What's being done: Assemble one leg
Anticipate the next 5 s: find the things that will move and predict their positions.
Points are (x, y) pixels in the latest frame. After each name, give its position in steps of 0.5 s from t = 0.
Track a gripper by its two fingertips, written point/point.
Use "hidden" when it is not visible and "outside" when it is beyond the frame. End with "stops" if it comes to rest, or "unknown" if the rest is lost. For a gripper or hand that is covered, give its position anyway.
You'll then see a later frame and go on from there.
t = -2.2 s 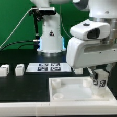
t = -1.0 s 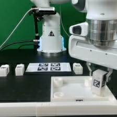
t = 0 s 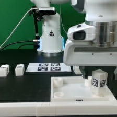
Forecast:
gripper: (88, 79)/(111, 79) (91, 81)/(110, 76) (95, 80)/(104, 78) (95, 78)/(105, 78) (95, 79)/(104, 81) (99, 79)/(105, 83) (93, 78)/(112, 83) (86, 82)/(110, 81) (88, 82)/(109, 78) (94, 81)/(103, 80) (93, 80)/(103, 81)

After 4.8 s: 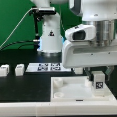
gripper: (93, 81)/(104, 80) (93, 79)/(102, 81) (95, 79)/(99, 83) (91, 78)/(104, 84) (88, 81)/(111, 82) (86, 83)/(108, 80) (92, 82)/(102, 81) (93, 81)/(103, 82) (96, 81)/(102, 84) (98, 81)/(101, 84) (91, 79)/(108, 85)

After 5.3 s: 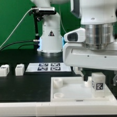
white table leg with markers: (98, 85) (98, 85) (98, 85) (99, 85) (99, 86) (99, 86) (98, 86) (98, 86) (98, 86) (96, 86) (90, 85)
white square tabletop: (79, 90) (79, 90) (79, 90) (79, 90) (79, 90) (79, 90) (79, 91) (79, 91) (79, 91) (77, 91) (73, 90)
gripper: (88, 81)/(111, 84) (87, 83)/(110, 82) (93, 83)/(104, 82) (93, 82)/(103, 83) (94, 81)/(100, 85) (94, 80)/(100, 85) (88, 79)/(108, 85) (83, 82)/(107, 82) (86, 83)/(108, 81) (92, 82)/(102, 82) (89, 81)/(99, 83)

